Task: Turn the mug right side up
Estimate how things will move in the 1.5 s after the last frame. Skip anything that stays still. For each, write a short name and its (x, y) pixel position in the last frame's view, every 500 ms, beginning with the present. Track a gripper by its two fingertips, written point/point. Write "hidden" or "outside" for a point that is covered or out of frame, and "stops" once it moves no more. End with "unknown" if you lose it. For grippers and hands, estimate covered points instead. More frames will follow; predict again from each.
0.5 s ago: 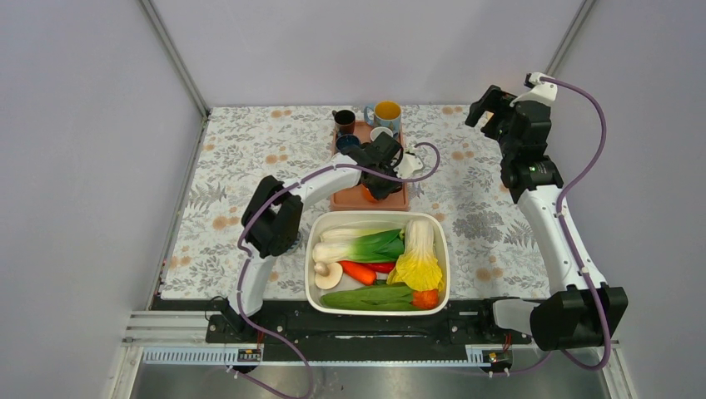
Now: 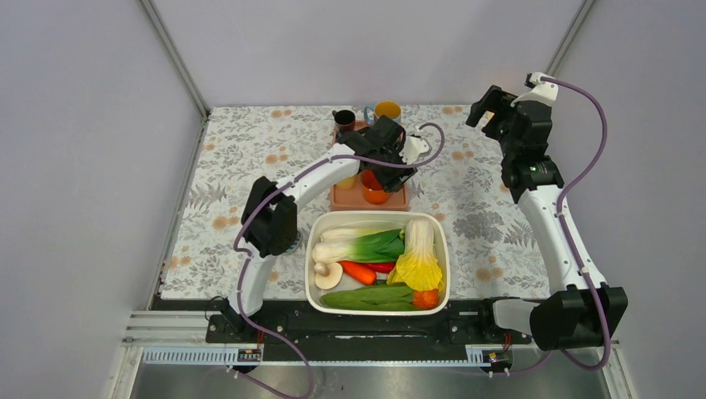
robot's left gripper: (391, 178)/(399, 191) (360, 142)/(372, 157) (232, 196)/(261, 198) (232, 220)/(262, 216)
robot's right gripper: (475, 105)/(507, 117) (478, 142)/(510, 153) (481, 191)/(509, 205) (484, 189)/(512, 204)

